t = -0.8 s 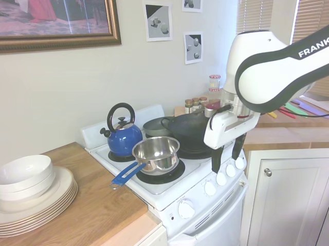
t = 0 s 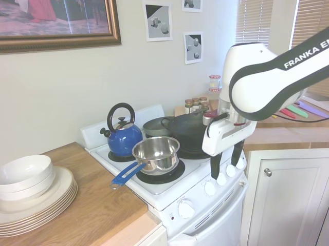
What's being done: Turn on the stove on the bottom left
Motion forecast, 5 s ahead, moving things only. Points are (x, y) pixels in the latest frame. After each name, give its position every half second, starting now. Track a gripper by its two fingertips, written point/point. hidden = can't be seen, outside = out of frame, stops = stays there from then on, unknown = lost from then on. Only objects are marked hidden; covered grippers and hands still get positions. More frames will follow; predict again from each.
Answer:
gripper: (233, 166)/(217, 176) (229, 168)/(213, 177) (226, 171)/(210, 181) (221, 173)/(209, 179) (217, 175)/(212, 178) (215, 177)/(215, 177) (215, 179)/(215, 179) (214, 182)/(214, 182) (212, 184)/(212, 184) (211, 187)/(211, 187) (209, 193)/(209, 193)

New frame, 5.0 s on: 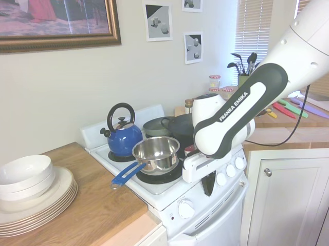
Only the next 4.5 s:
gripper: (209, 193)/(209, 193) (209, 195)/(209, 195) (211, 196)/(211, 196) (211, 196)/(211, 196) (209, 198)/(209, 198) (211, 194)/(211, 194) (223, 191)/(223, 191) (232, 191)/(232, 191) (233, 190)/(230, 191) (237, 186)/(226, 192)

